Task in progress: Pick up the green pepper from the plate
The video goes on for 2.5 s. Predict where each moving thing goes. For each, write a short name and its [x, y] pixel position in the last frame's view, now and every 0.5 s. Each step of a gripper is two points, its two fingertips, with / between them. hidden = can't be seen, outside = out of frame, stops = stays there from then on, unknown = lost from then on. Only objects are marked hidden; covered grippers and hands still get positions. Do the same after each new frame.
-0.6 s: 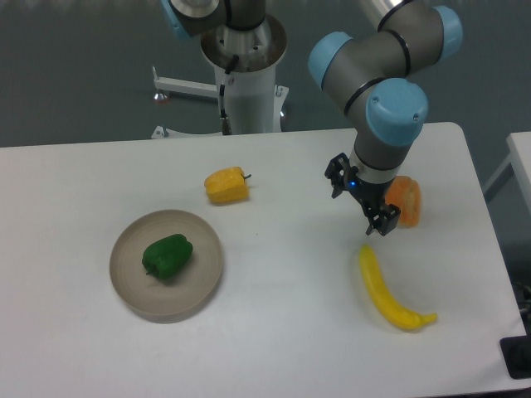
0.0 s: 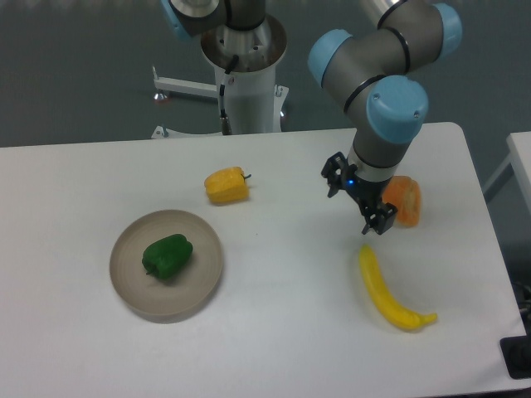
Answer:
green pepper: [168, 256] [168, 256] [168, 256] [166, 257] [179, 254] [265, 235]
gripper: [370, 229]/[337, 195] [303, 252]/[268, 220] [211, 268]/[180, 237] [183, 271]/[153, 240] [169, 255]/[168, 254] [252, 244]/[250, 243]

